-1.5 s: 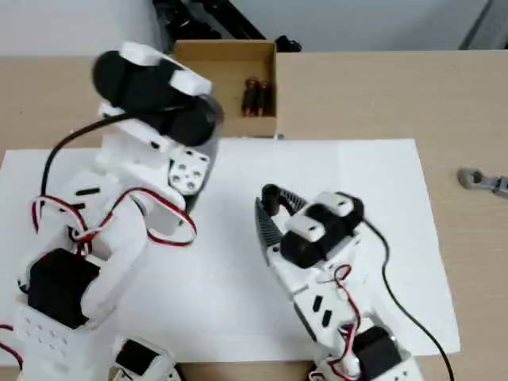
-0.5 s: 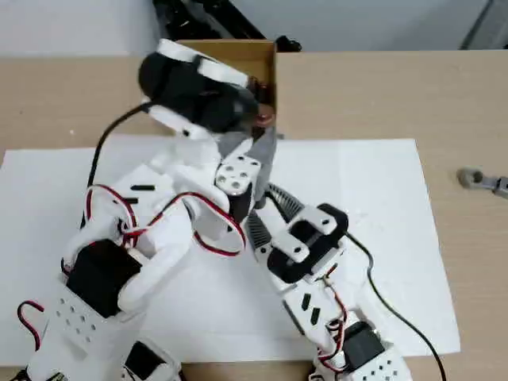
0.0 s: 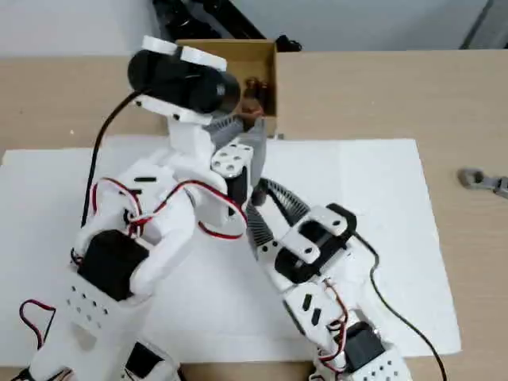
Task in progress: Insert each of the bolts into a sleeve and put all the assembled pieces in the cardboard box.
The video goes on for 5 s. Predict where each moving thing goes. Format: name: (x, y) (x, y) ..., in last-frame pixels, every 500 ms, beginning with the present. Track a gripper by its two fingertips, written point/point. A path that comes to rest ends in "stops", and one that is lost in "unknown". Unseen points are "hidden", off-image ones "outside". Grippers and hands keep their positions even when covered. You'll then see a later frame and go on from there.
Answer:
copper bolt: (249, 120) (255, 125) (260, 129) (271, 136) (273, 141) (269, 140) (269, 146) (279, 156) (282, 129) (268, 70) (250, 76)
black sleeve: (258, 194) (262, 194) (267, 195) hidden hidden (268, 195) hidden hidden (280, 133) (268, 71) (250, 77)
left gripper: (241, 120)/(261, 120) (247, 123)/(267, 125) (252, 127)/(272, 129) (263, 134)/(284, 137) (265, 140)/(285, 142) (260, 137)/(280, 140) (260, 143)/(280, 145) (264, 151)/(286, 154) (194, 127)/(218, 132) (140, 141)/(154, 141) (138, 158)/(151, 159)
right gripper: (248, 196)/(264, 180) (252, 197)/(269, 181) (256, 198)/(274, 182) (257, 198)/(275, 182) (257, 198)/(275, 184) (257, 198)/(275, 184) (260, 179)/(279, 167) (268, 167)/(289, 156) (267, 134)/(291, 126) (254, 64)/(276, 64) (241, 77)/(260, 74)

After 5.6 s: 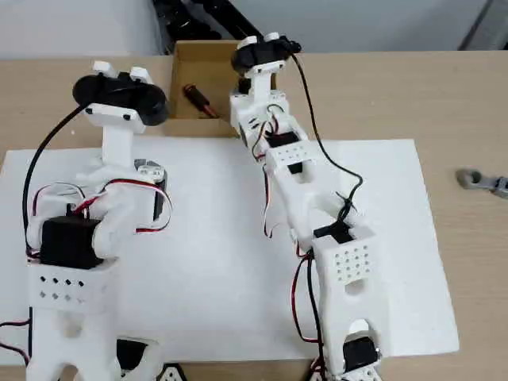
copper bolt: (245, 88) (230, 93) (221, 95) stops
black sleeve: (245, 88) (230, 94) (221, 96) stops
left gripper: (137, 161)/(151, 163) (137, 161)/(151, 163) (137, 165)/(150, 168) (131, 166)/(143, 168) (102, 174)/(113, 175) (123, 211)/(135, 212) (129, 227)/(141, 229) stops
right gripper: (237, 90)/(255, 86) (230, 83)/(270, 78) (258, 81)/(286, 78) (323, 119)/(336, 117) (376, 202)/(385, 200) (358, 215)/(366, 213) (345, 242)/(354, 241) (340, 250)/(350, 249) stops

